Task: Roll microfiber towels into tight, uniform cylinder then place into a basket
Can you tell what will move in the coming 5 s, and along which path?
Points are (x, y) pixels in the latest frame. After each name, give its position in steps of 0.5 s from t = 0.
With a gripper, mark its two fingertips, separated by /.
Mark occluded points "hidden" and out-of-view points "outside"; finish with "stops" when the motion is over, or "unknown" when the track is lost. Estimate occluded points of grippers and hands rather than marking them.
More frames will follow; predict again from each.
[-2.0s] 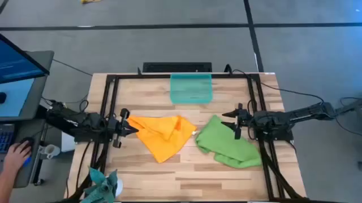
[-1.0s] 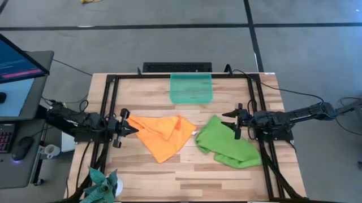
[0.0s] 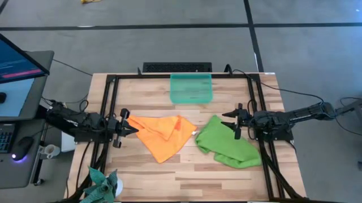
robot's left gripper: (139, 131)/(139, 131) (139, 131)/(139, 131) (139, 131)/(139, 131) (139, 131)/(139, 131) (139, 131)/(139, 131) (139, 131)/(139, 131) (139, 131)/(139, 131) (139, 131)/(139, 131) (139, 131)/(139, 131) (140, 122)/(140, 128) (135, 109)/(136, 119)

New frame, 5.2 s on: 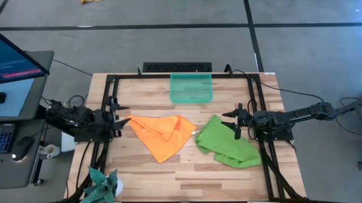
orange microfiber towel: (162, 135) (162, 135) (162, 135) (162, 135) (162, 135) (162, 136) (158, 138) (155, 140) stops
robot's left gripper: (130, 108)/(132, 118) (152, 121)/(152, 130) (166, 148)/(163, 157) (166, 159)/(164, 167) (165, 154)/(165, 163) (161, 157)/(162, 159) (153, 163)/(153, 163) (141, 159)/(141, 159) stops
robot's right gripper: (221, 123)/(222, 115) (221, 123)/(222, 115) (221, 123)/(222, 115) (221, 123)/(222, 115) (221, 123)/(222, 115) (221, 123)/(222, 115) (221, 123)/(222, 115) (221, 120)/(221, 114) (230, 111)/(228, 106) (220, 126)/(217, 117) (201, 144)/(201, 134)

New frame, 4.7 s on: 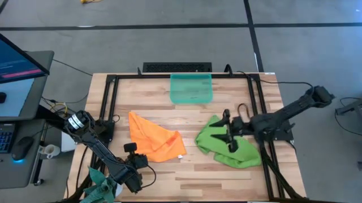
orange microfiber towel: (154, 140) (154, 140) (154, 140) (154, 140) (154, 140) (154, 140) (154, 140) (155, 141) (155, 141) (158, 141) (164, 141)
robot's left gripper: (140, 158)/(140, 158) (141, 159)/(141, 159) (140, 159)/(141, 160) (143, 161)/(143, 161) (145, 161)/(145, 161) (145, 161)/(145, 161) (145, 161)/(145, 161) (147, 159)/(147, 159) (145, 158)/(145, 158) (143, 150)/(143, 150) (141, 131)/(141, 131)
robot's right gripper: (210, 136)/(209, 126) (197, 146)/(197, 136) (193, 149)/(193, 139) (191, 157)/(189, 148) (185, 160)/(183, 151) (185, 157)/(182, 148) (186, 151)/(185, 144) (185, 149)/(185, 149) (187, 151)/(187, 151) (187, 139)/(187, 139) (189, 119)/(189, 119)

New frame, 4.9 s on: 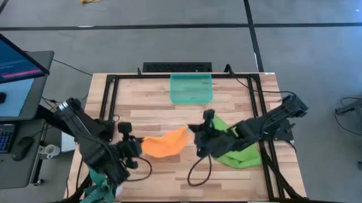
orange microfiber towel: (165, 143) (163, 131) (161, 119) (159, 109) (160, 106) (161, 109) (160, 134) (159, 142) (159, 139) (160, 135) (160, 133)
robot's left gripper: (144, 137)/(144, 137) (130, 110)/(130, 110) (134, 94)/(134, 94) (134, 94)/(134, 94) (127, 75)/(127, 75) (137, 113)/(137, 113) (138, 152)/(138, 152) (135, 165)/(135, 165) (139, 154)/(139, 154) (139, 135)/(139, 135) (140, 130)/(140, 130)
robot's right gripper: (188, 125)/(188, 125) (190, 102)/(190, 102) (189, 89)/(189, 89) (185, 99)/(185, 99) (183, 78)/(183, 78) (186, 118)/(186, 118) (187, 156)/(187, 156) (185, 164)/(185, 164) (184, 149)/(184, 148) (181, 130)/(181, 130) (181, 123)/(181, 123)

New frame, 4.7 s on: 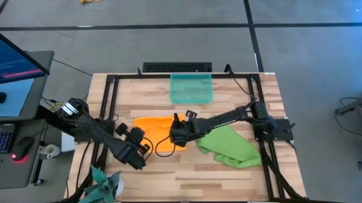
orange microfiber towel: (160, 134) (160, 133) (160, 133) (160, 132) (161, 132) (161, 131) (162, 133) (164, 137) (166, 142) (165, 144) (165, 147)
robot's left gripper: (140, 132)/(140, 132) (140, 130)/(140, 130) (138, 130)/(139, 132) (134, 127)/(137, 129) (141, 133)/(144, 136) (151, 136)/(154, 140) (160, 133)/(163, 136) (165, 130)/(167, 133) (168, 147)/(168, 151) (151, 141)/(152, 145) (147, 140)/(148, 144)
robot's right gripper: (181, 125)/(181, 125) (181, 123)/(182, 123) (181, 122)/(181, 122) (181, 121)/(181, 120) (182, 122)/(185, 116) (199, 122)/(200, 116) (207, 126)/(209, 121) (204, 119)/(207, 114) (204, 116)/(207, 112) stops

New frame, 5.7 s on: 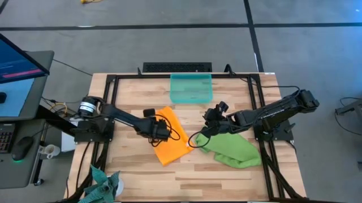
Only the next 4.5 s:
orange microfiber towel: (168, 135) (168, 135) (167, 136) (164, 139) (161, 143) stops
robot's left gripper: (154, 121)/(155, 125) (161, 131)/(162, 135) (167, 151)/(168, 155) (160, 157)/(159, 162) (152, 158)/(152, 162) (148, 158)/(147, 163) (148, 162)/(147, 167) (146, 159)/(145, 164) (147, 161)/(147, 166) (147, 164)/(147, 169)
robot's right gripper: (202, 117)/(205, 112) (202, 117)/(205, 112) (202, 117)/(205, 112) (202, 117)/(205, 112) (200, 116)/(203, 112) (192, 132)/(194, 126) (192, 150)/(192, 144) (182, 157)/(182, 151) (177, 161)/(176, 153) (176, 167)/(174, 159)

